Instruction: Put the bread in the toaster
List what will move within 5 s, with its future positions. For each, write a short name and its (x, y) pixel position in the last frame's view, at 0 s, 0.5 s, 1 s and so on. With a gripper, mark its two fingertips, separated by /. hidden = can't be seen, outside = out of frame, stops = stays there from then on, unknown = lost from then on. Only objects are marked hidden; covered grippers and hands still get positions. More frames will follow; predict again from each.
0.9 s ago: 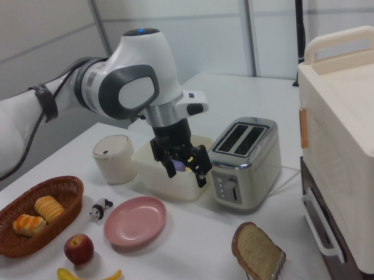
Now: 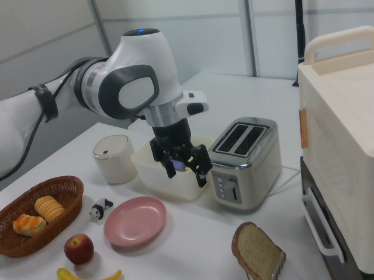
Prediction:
slice of bread: (258, 253) (258, 253) (258, 253) (258, 253) (258, 253) (258, 253) (258, 253) (258, 253) (258, 253) (259, 249) (257, 226)
gripper: (203, 185)/(174, 177) (203, 185)/(175, 177) (210, 190)/(181, 180) (225, 204)/(196, 192) (244, 225)/(215, 213) (251, 235)/(222, 224) (250, 239)/(223, 229) (250, 242)/(223, 232) (244, 246)/(230, 240) (239, 242)/(236, 241) (240, 226)/(238, 225)

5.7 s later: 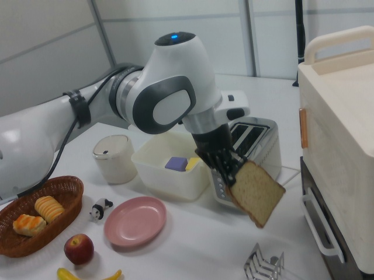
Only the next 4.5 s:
slice of bread: (255, 193) (250, 172) (246, 151) (241, 131) (242, 133) (243, 135) (244, 137) (245, 138) stops
gripper: (233, 185)/(230, 184) (228, 151)/(225, 149) (223, 119)/(221, 118) (219, 129)/(217, 127) (219, 132)/(215, 129) (224, 135)/(217, 130) (234, 133)/(224, 126) (241, 132)/(225, 121) (235, 150)/(208, 136) (220, 164)/(192, 151)

